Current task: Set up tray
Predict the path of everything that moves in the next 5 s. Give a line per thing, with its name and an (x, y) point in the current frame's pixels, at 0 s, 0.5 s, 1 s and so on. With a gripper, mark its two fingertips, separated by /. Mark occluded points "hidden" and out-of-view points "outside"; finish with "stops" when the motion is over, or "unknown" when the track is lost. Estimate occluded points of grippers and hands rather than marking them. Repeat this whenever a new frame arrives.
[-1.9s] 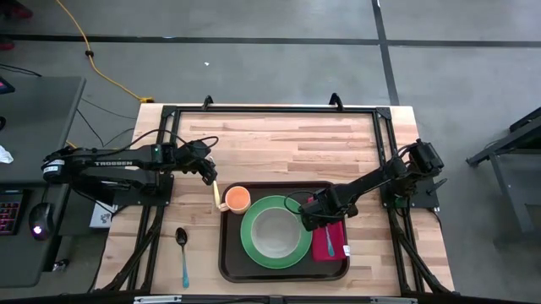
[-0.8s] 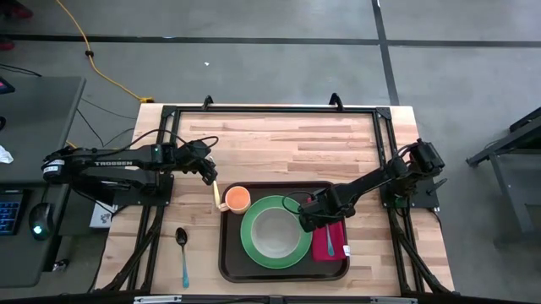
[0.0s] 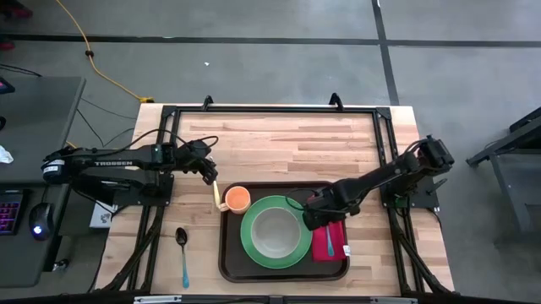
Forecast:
robot's left gripper: (214, 163)/(216, 164) (215, 165)/(217, 167) (215, 166)/(216, 168) (208, 158)/(209, 160) (208, 160)/(210, 162) (206, 168)/(208, 169) (197, 184)/(199, 184) (199, 201)/(202, 201) (199, 207)/(202, 208) stops
robot's right gripper: (323, 223)/(329, 221) (322, 206)/(327, 205) (318, 188)/(323, 187) (316, 174)/(321, 172) (311, 164)/(316, 162) (309, 160)/(313, 157) (312, 148)/(316, 145) (317, 135)/(321, 131) (317, 132)/(320, 127) (330, 137)/(334, 133) (331, 144)/(334, 140)

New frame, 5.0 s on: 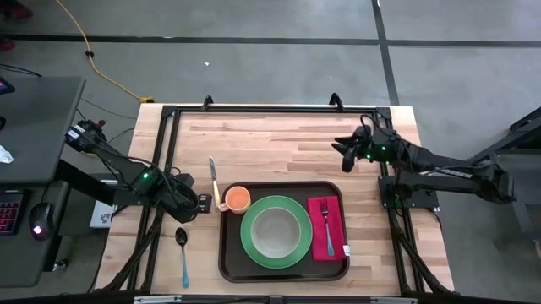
robot's left gripper: (198, 209)/(201, 209) (199, 207)/(202, 207) (196, 205)/(199, 205) (194, 211)/(198, 212) (193, 215)/(196, 215) (192, 217)/(195, 217) (197, 226)/(200, 226) (188, 239)/(198, 239) (183, 252)/(196, 250) (177, 251)/(191, 250) (181, 254)/(194, 253)
robot's right gripper: (331, 144)/(334, 140) (331, 145)/(334, 141) (340, 143)/(343, 139) (338, 147)/(340, 144) (336, 152)/(339, 149) (336, 152)/(339, 149) (336, 154)/(338, 151) stops

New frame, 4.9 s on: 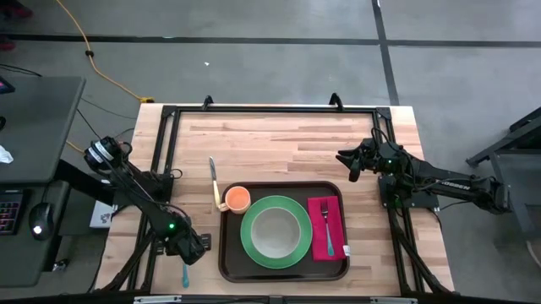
spoon with teal handle: (183, 257) (183, 257) (183, 257) (183, 257) (184, 257) (185, 256) (186, 255) (187, 254) (189, 250) (193, 236) (200, 222)
robot's left gripper: (182, 253)/(195, 252) (180, 253)/(193, 252) (180, 252)/(193, 251) (182, 251)/(193, 251) (183, 249)/(191, 248) (185, 247)/(188, 247) (186, 246)/(187, 246) (187, 245)/(189, 245) (190, 242)/(191, 242) (192, 227)/(194, 227) (200, 214)/(201, 213)

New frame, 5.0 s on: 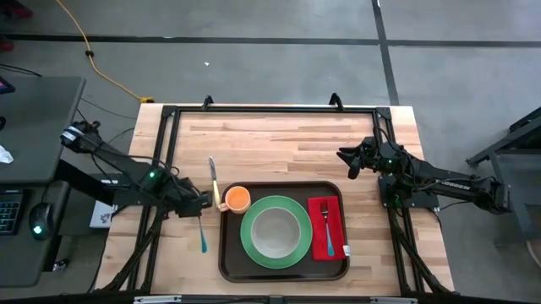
spoon with teal handle: (200, 222) (213, 202) (226, 182) (244, 175) (262, 167) (275, 161) (279, 158) (283, 155) (289, 153) (289, 150) (288, 148)
robot's left gripper: (200, 214)/(201, 213) (212, 194)/(213, 193) (224, 173)/(225, 172) (241, 162)/(242, 161) (261, 153)/(262, 152) (273, 152)/(275, 151) (273, 146)/(274, 146) (279, 144)/(281, 144) (289, 145)/(290, 144) (288, 139)/(289, 139) (287, 137)/(288, 137)
robot's right gripper: (336, 153)/(338, 150) (337, 151)/(339, 148) (337, 151)/(339, 148) (337, 149)/(339, 146) (338, 148)/(341, 145) (338, 148)/(341, 145) (337, 149)/(339, 146) (331, 150)/(332, 147) (318, 152)/(319, 149) (305, 154)/(306, 151) (298, 152)/(299, 149)

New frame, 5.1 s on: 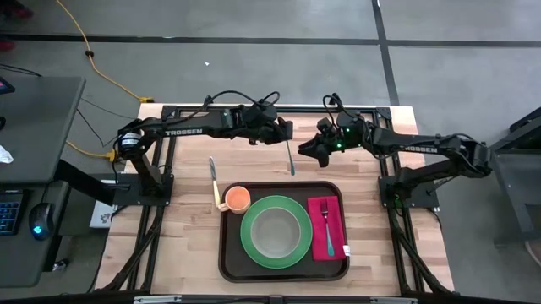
spoon with teal handle: (288, 148) (289, 146) (290, 145) (289, 144) (289, 143) (290, 140) (291, 138) (292, 136) (294, 134) (295, 133) (294, 123)
robot's left gripper: (287, 137)/(288, 136) (288, 133)/(289, 133) (288, 134)/(289, 133) (286, 134)/(287, 134) (285, 132)/(286, 132) (285, 132)/(286, 132) (285, 131)/(287, 131) (285, 132)/(288, 132) (285, 130)/(288, 130) (261, 133)/(264, 133) (235, 130)/(239, 131)
robot's right gripper: (298, 152)/(299, 148) (296, 151)/(298, 146) (288, 151)/(290, 146) (285, 150)/(287, 144) (286, 147)/(288, 143) (287, 144)/(287, 144) (287, 143)/(287, 143) (292, 134)/(292, 134) (294, 135)/(294, 135) (295, 134)/(295, 134) (295, 125)/(295, 125)

